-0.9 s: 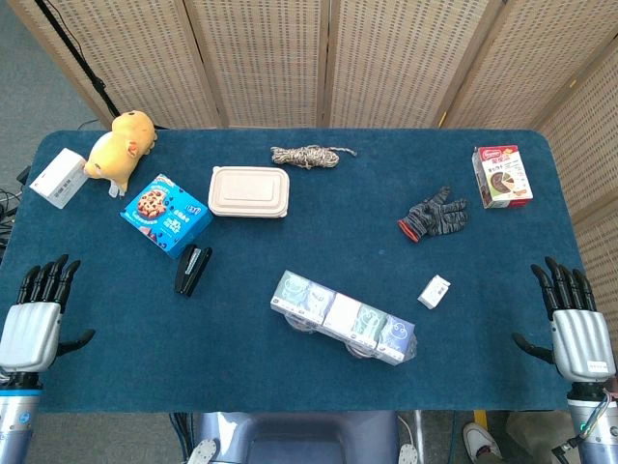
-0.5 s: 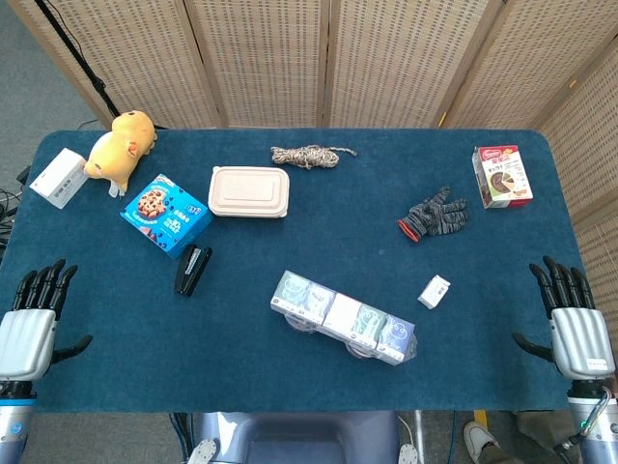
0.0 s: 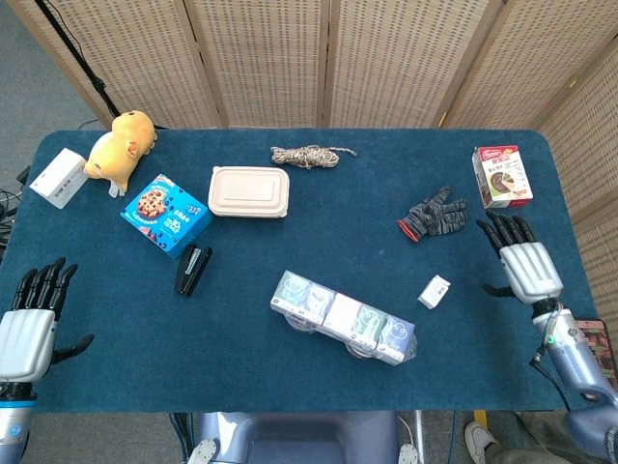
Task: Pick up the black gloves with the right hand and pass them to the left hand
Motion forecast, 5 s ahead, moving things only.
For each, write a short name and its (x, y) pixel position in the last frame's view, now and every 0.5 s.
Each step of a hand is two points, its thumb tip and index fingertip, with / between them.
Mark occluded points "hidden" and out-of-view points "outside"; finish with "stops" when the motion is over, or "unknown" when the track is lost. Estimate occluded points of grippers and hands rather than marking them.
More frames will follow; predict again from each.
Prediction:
dark knit gloves with red cuff: (435, 216) (435, 216) (435, 216) (434, 216) (429, 215) (424, 212) (417, 208) (392, 220) (371, 225) (351, 227) (340, 234)
left hand: (93, 335)/(77, 265) (94, 324)/(75, 254) (93, 320)/(73, 250) (95, 318)/(74, 249) (96, 320)/(77, 250) (100, 322)/(81, 253) (133, 324)/(134, 253) (178, 323)/(200, 252) (218, 316)/(252, 246) (254, 312)/(292, 243) (269, 313)/(311, 244)
right hand: (484, 286)/(477, 221) (452, 245)/(439, 186) (437, 245)/(422, 190) (428, 238)/(415, 191) (422, 228)/(417, 196) (417, 224)/(413, 195) (412, 223)/(406, 193) (390, 237)/(379, 207) (367, 241)/(356, 213) (345, 240)/(338, 214) (335, 248)/(326, 219)

